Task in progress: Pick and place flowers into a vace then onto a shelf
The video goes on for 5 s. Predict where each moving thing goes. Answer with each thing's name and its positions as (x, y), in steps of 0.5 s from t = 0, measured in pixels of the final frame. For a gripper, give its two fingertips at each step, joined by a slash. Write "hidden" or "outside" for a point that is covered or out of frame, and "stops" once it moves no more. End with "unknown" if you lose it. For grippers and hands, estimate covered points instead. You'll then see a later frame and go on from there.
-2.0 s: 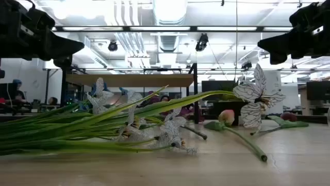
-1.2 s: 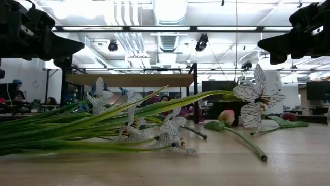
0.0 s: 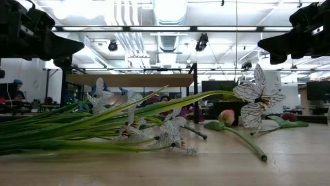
robot's right gripper: (259, 43)/(259, 44) (259, 43)/(259, 44) (259, 43)/(259, 44) (259, 43)/(259, 44) (259, 43)/(259, 44) (259, 43)/(259, 44) (260, 35)/(259, 36) (264, 11)/(258, 19) outside/(252, 6) (229, 14)/(230, 27) (233, 13)/(241, 24)

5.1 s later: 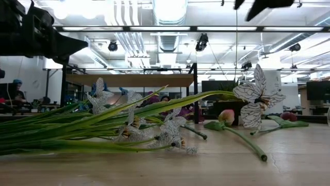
robot's left gripper: (86, 44)/(86, 44) (86, 46)/(86, 46) (86, 46)/(86, 46) (86, 48)/(86, 48) (86, 53)/(86, 53) stops
robot's right gripper: (238, 11)/(248, 21) (291, 18)/(309, 21) outside outside outside outside outside outside outside outside outside

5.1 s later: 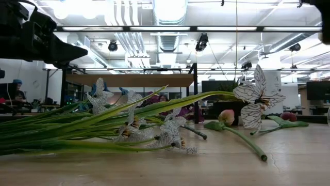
orange-red tulip with green leaves: hidden (319, 8) (315, 2) (308, 6) (302, 10) (301, 11) (300, 13) (300, 14) (295, 23) (290, 32) (290, 32)
robot's right gripper: (329, 43)/outside (276, 7)/(277, 7) outside outside outside outside outside outside outside outside outside

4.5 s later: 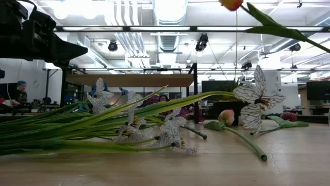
robot's left gripper: (86, 51)/(86, 51) (86, 51)/(86, 51) (86, 51)/(86, 51) (86, 51)/(86, 51) (86, 51)/(86, 51) (86, 51)/(86, 51) (86, 51)/(86, 51) (86, 46)/(86, 46) (86, 41)/(86, 41) stops
robot's right gripper: outside outside outside outside outside outside outside outside (264, 2)/(266, 12) (265, 18)/(272, 29) (267, 46)/(279, 55)

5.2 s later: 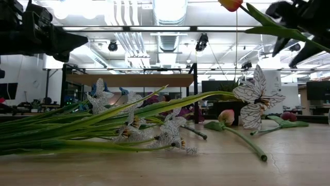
dark purple tulip with green leaves: (284, 123) (284, 123) (284, 123) (284, 123) (283, 123) (283, 123) (298, 124) (304, 120) (293, 106) (276, 74) (269, 40)
robot's right gripper: (273, 58)/(288, 66) (284, 76)/(303, 80) (285, 95)/(305, 99) (283, 108)/(304, 113) (276, 115)/(295, 120) (282, 122)/(299, 125) (293, 124)/(297, 125) (291, 120)/(291, 120) (275, 99)/(275, 100) (254, 59)/(255, 59) (247, 19)/(247, 19)

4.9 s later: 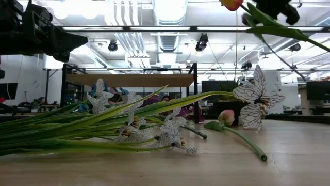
orange-red tulip with green leaves: (290, 32) (290, 32) (290, 32) (290, 32) (290, 32) (290, 32) (290, 32) (290, 32) (293, 28) (296, 23) (294, 24)
dark purple tulip with green leaves: (267, 44) (274, 23) (289, 5) hidden hidden hidden hidden (326, 4) hidden hidden hidden
robot's right gripper: (248, 25)/(248, 25) outside outside outside outside outside outside outside outside outside outside

